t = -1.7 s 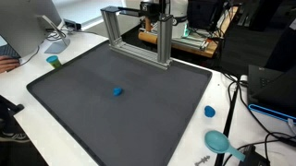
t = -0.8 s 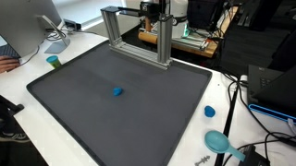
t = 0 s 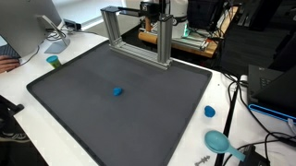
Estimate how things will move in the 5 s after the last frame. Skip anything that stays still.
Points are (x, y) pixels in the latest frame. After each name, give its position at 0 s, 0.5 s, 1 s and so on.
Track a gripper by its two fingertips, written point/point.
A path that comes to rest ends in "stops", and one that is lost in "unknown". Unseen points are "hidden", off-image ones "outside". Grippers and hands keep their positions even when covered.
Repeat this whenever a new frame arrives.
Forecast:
gripper: outside outside outside outside/(153, 1) (141, 2)/(155, 4) (140, 2)/(155, 5) (141, 3)/(156, 5) (141, 4)/(156, 7) (142, 7)/(154, 9) stops

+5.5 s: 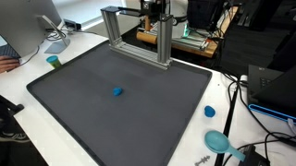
wooden roller with black grip block: (148, 23) (148, 23) (148, 23) (147, 24) (147, 25) (147, 25) (147, 25) (136, 21) (124, 28) (112, 36) (102, 44)
gripper: (142, 8)/(156, 10) (142, 9)/(151, 10) (142, 8)/(151, 10) (143, 8)/(154, 11) (142, 8)/(150, 10) (142, 8)/(152, 10) (142, 8)/(150, 9) (132, 1)/(140, 2) outside (92, 13)/(98, 16) (96, 26)/(102, 30)

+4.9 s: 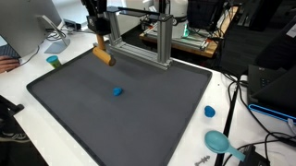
wooden roller with black grip block: (101, 42) (108, 56) (116, 70) (115, 72) (114, 73) (112, 75) (110, 77) (110, 77) (112, 76) (114, 75) (117, 75)
gripper: (94, 22)/(100, 25) (112, 50)/(119, 54) (111, 53)/(119, 56) (108, 53)/(115, 57) (109, 55)/(115, 59) (106, 57)/(112, 60) (105, 59)/(110, 63) (105, 59)/(110, 63) (106, 57)/(112, 61) (107, 58)/(112, 62) (110, 58)/(115, 62)

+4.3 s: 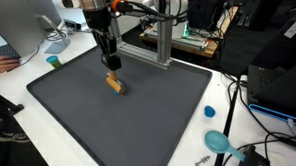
wooden roller with black grip block: (113, 75) (116, 75) (118, 75) (120, 74) (114, 74) (116, 76) (114, 77) (114, 77) (116, 76) stops
gripper: (107, 57)/(112, 61) (107, 58)/(112, 62) (111, 60)/(116, 64) (113, 57)/(120, 60) (106, 55)/(113, 59) (110, 59)/(117, 63) stops

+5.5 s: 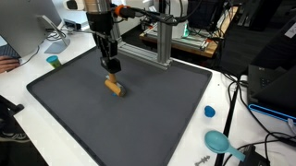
wooden roller with black grip block: (113, 78) (115, 77) (114, 77) (114, 78) (113, 79) (111, 81) (108, 84) (105, 86) (108, 80) (111, 78) (112, 78)
gripper: (106, 60)/(112, 64) (109, 60)/(115, 63) (109, 60)/(114, 64) (107, 61)/(112, 66) (107, 61)/(112, 65) (107, 63)/(113, 68) (102, 66)/(107, 71) (96, 69)/(100, 73) (103, 62)/(108, 66) (105, 59)/(110, 64) (105, 61)/(110, 66)

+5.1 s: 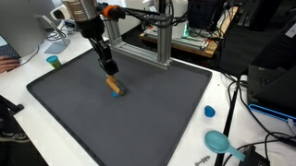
wooden roller with black grip block: (112, 78) (117, 77) (122, 75) (126, 74) (123, 74) (120, 61) (106, 56) (107, 56) (110, 53) (116, 59) (116, 70)
gripper: (105, 61)/(109, 66) (103, 62)/(108, 67) (104, 61)/(109, 66) (113, 61)/(118, 66) (114, 60)/(121, 64) (109, 46)/(120, 47) (92, 42)/(104, 40) (92, 44)/(105, 41) (97, 37)/(108, 32) (105, 44)/(114, 39) (108, 60)/(117, 55)

